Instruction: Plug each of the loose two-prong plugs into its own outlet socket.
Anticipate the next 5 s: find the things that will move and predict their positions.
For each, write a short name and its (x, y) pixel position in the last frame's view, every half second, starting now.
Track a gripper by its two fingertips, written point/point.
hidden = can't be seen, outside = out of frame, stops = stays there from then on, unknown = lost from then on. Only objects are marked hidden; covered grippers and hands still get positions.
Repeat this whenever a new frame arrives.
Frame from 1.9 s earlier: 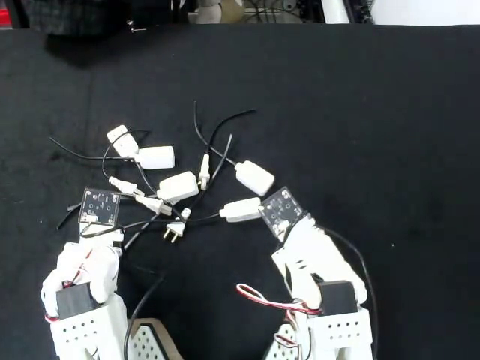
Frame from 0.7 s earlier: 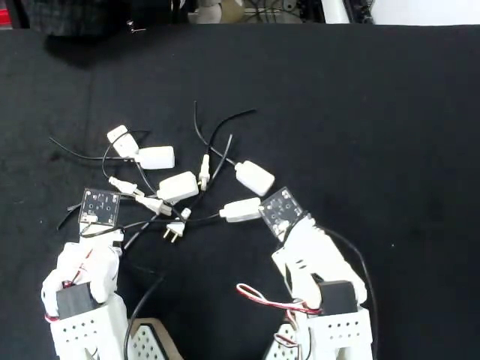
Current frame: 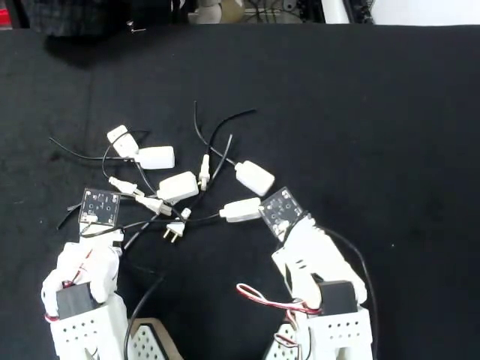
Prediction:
left gripper: (102, 246)/(109, 247) (102, 246)/(109, 247) (102, 246)/(109, 247) (102, 246)/(109, 247) (102, 246)/(109, 247) (102, 246)/(109, 247) (102, 246)/(109, 247) (102, 246)/(109, 247) (102, 238)/(109, 239) (100, 220)/(108, 221) (126, 192)/(137, 196)
right gripper: (277, 239)/(283, 235) (277, 239)/(283, 235) (277, 239)/(283, 235) (277, 239)/(283, 235) (277, 239)/(283, 235) (277, 239)/(283, 235) (274, 241)/(280, 237) (272, 238)/(278, 234) (283, 225)/(289, 221) (308, 203)/(315, 201) (321, 196)/(328, 195)

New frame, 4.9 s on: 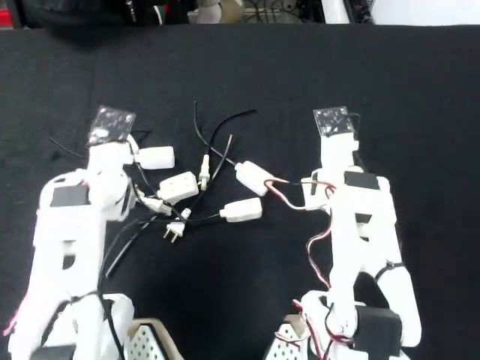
white outlet socket with black cord: (178, 187) (178, 187) (178, 187) (176, 188) (168, 190) (159, 192) hidden hidden hidden (185, 273) (185, 273)
white flat-prong plug with black cord: (155, 205) (155, 205) (156, 206) (158, 208) (157, 213) (155, 217) hidden (136, 217) stops
left gripper: (118, 197)/(126, 200) (154, 176)/(171, 185) (160, 179)/(176, 194) (162, 180)/(177, 199) (156, 181)/(169, 200) (150, 198)/(162, 217) (157, 237)/(169, 256) (160, 265)/(173, 285) (125, 247)/(154, 258) (102, 241)/(136, 244) (96, 250)/(121, 251)
right gripper: (322, 194)/(329, 193) (319, 202)/(326, 200) (319, 201)/(326, 199) (319, 200)/(326, 199) (319, 200)/(326, 199) (319, 200)/(326, 199) (317, 200)/(325, 199) (310, 199)/(319, 197) (289, 194)/(299, 191) (261, 183)/(274, 179) (225, 163)/(242, 158)

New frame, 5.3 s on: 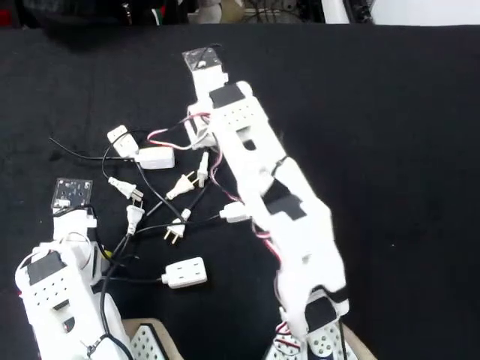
white two-prong plug with curved black cord: (203, 169) (203, 169) (204, 169) (205, 170) (213, 176) (222, 182) hidden (294, 250) (294, 251) (295, 251) (296, 246)
right gripper: (203, 151)/(222, 146) (203, 153)/(219, 150) (204, 156)/(217, 154) (205, 159)/(215, 157) (210, 160)/(218, 159) (234, 168)/(242, 166) (293, 201)/(300, 198) (290, 224)/(297, 221) (283, 233)/(294, 229) (280, 239)/(295, 235) (283, 240)/(298, 234)

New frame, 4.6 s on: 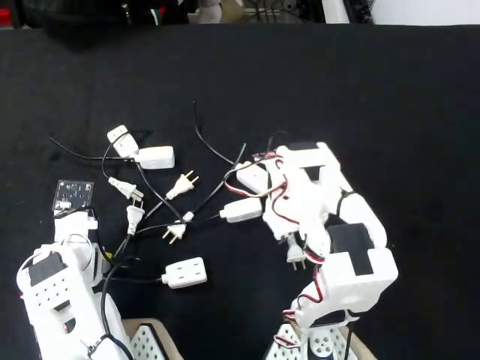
white two-prong plug with curved black cord: (295, 251) (296, 244) (298, 237) (297, 236) (295, 236) (293, 238) (292, 242) (289, 244) (286, 248) hidden hidden
left gripper: (93, 256)/(112, 256) (93, 256)/(112, 256) (93, 256)/(112, 256) (93, 256)/(112, 256) (93, 256)/(112, 256) (93, 256)/(112, 256) (93, 256)/(112, 256) (93, 256)/(112, 256) (93, 256)/(112, 256) (98, 254)/(117, 255) (109, 242)/(130, 244)
right gripper: (280, 241)/(295, 236) (284, 239)/(299, 234) (289, 238)/(304, 231) (291, 234)/(306, 227) (294, 229)/(308, 223) (292, 233)/(306, 228) (288, 243)/(301, 238) (284, 248)/(295, 243) (281, 248)/(292, 244) (283, 225)/(293, 221) (268, 219)/(278, 214)

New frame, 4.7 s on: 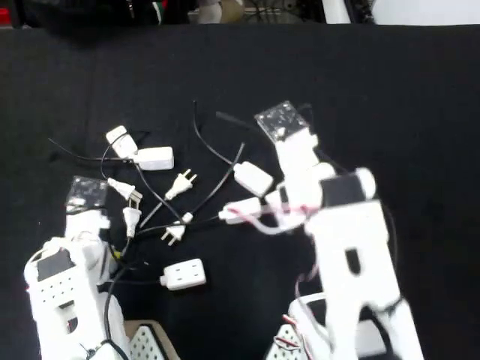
left gripper: (101, 253)/(121, 255) (114, 235)/(136, 237) (126, 216)/(151, 219) (139, 198)/(166, 202) (125, 222)/(150, 230) (135, 237)/(156, 255) (152, 257)/(167, 282) (174, 262)/(182, 296) (177, 263)/(185, 286) (158, 248)/(173, 264) (136, 230)/(160, 240)
right gripper: (285, 210)/(295, 205) (257, 225)/(266, 220) (229, 240)/(237, 235) (201, 256)/(209, 249) (222, 251)/(229, 244) (251, 230)/(260, 224) (294, 203)/(305, 201) (310, 194)/(321, 193) (313, 193)/(323, 193) (287, 203)/(297, 201) (256, 216)/(265, 211)

